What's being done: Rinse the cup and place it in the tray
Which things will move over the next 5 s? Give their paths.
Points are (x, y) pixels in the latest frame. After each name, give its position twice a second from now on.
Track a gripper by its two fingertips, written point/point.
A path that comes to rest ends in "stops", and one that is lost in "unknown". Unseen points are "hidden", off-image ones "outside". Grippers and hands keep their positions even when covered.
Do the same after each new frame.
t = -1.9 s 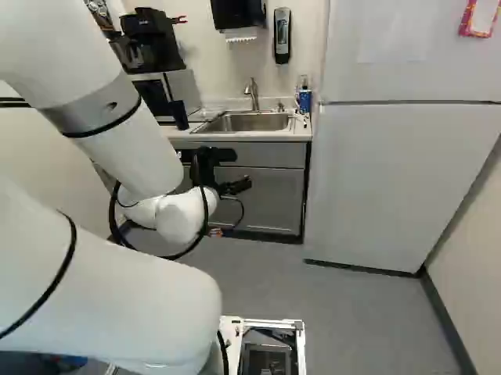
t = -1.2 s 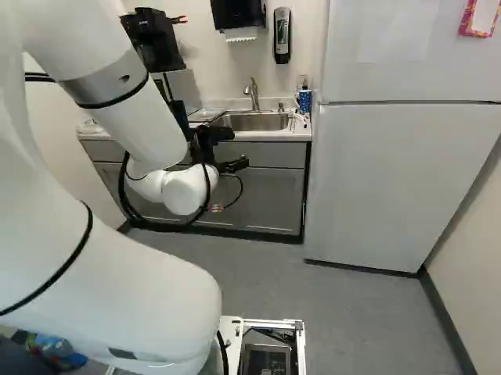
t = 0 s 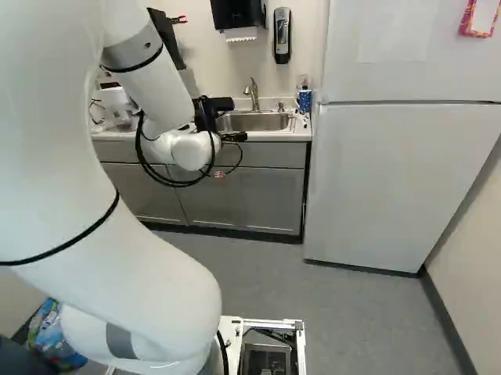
black robot gripper: (246, 136)/(217, 135) (246, 130)/(217, 129) (246, 123)/(217, 123) (245, 116)/(217, 115) (245, 108)/(217, 107) (245, 98)/(217, 97) (244, 88)/(216, 88) (244, 84)/(216, 84) stops

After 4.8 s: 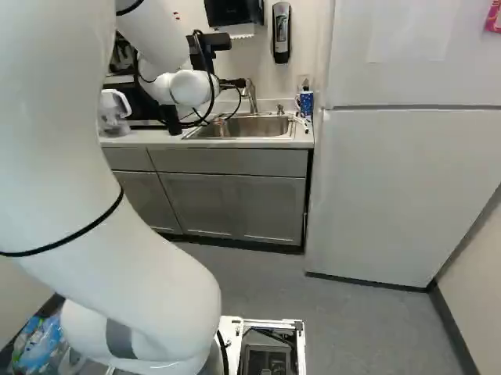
dark blue cup: (171, 119) (176, 120) (181, 122) (186, 123) (186, 126) (182, 129) (176, 132) (170, 136) stops
metal faucet handle: (250, 84) (259, 84) (269, 84) (279, 85) (286, 86) stops
black robot gripper: (244, 83)/(216, 83) (244, 83)/(216, 83) (244, 83)/(216, 83) (244, 83)/(216, 83) (244, 83)/(216, 83) (244, 83)/(216, 83) (245, 83)/(217, 83) (245, 83)/(217, 83) (247, 82)/(220, 82) (255, 82)/(228, 82) (261, 81)/(235, 81)

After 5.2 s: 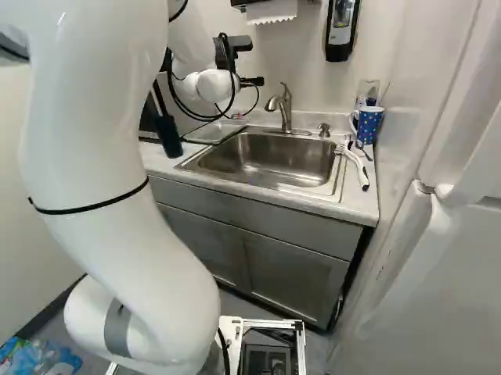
black robot gripper: (262, 81)/(236, 81) (265, 84)/(240, 84) (270, 87)/(244, 87) (275, 88)/(249, 87) (280, 88)/(255, 87) (284, 87)/(259, 87) (287, 87)/(261, 86) (289, 83)/(264, 83) (290, 77)/(265, 77) (290, 77)/(266, 77) (285, 77)/(260, 77)

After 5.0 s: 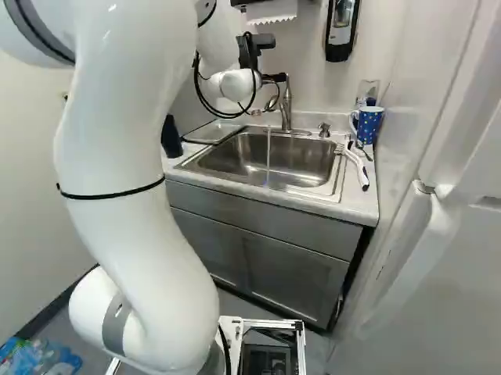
black robot gripper: (285, 77)/(260, 77) (275, 77)/(249, 77) (264, 84)/(237, 84) (254, 97)/(227, 95) (252, 111)/(225, 109) (259, 119)/(232, 117) (268, 125)/(242, 122) (280, 126)/(253, 124) (282, 127)/(255, 124) (282, 127)/(255, 124) (274, 127)/(247, 124)

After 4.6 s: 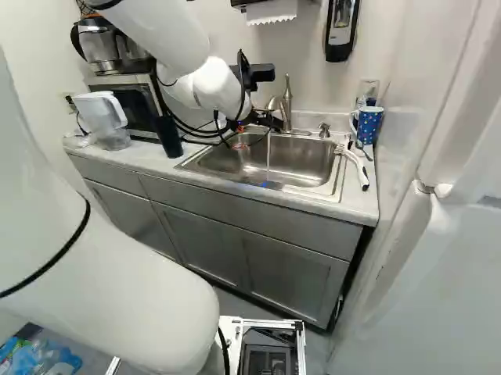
black robot gripper: (282, 127)/(255, 124) (272, 127)/(245, 124) (262, 127)/(236, 124) (249, 128)/(222, 125) (236, 128)/(210, 126) (223, 127)/(197, 125) (210, 127)/(185, 125) (198, 126)/(173, 124) (188, 126)/(163, 123) stops

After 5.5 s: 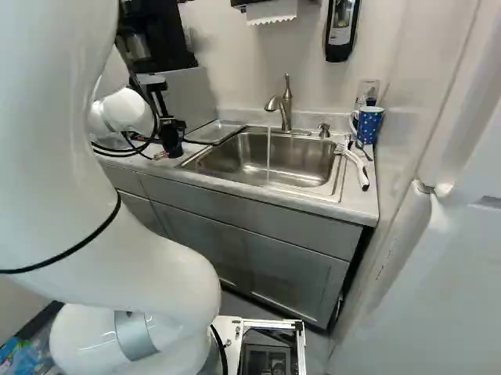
dark blue cup: (168, 137) (168, 137) (168, 137) (168, 137) (166, 137) (167, 134) (173, 126) (182, 117) (192, 113) (204, 113) (216, 114)
black robot gripper: (186, 125)/(160, 123) (186, 126)/(160, 123) (186, 127)/(159, 125) (185, 130)/(158, 129) (180, 131)/(158, 130) (179, 130)/(159, 129) (185, 122)/(165, 122) (195, 115)/(174, 114) (205, 110)/(184, 109) (217, 111)/(195, 110) (229, 112)/(207, 111)

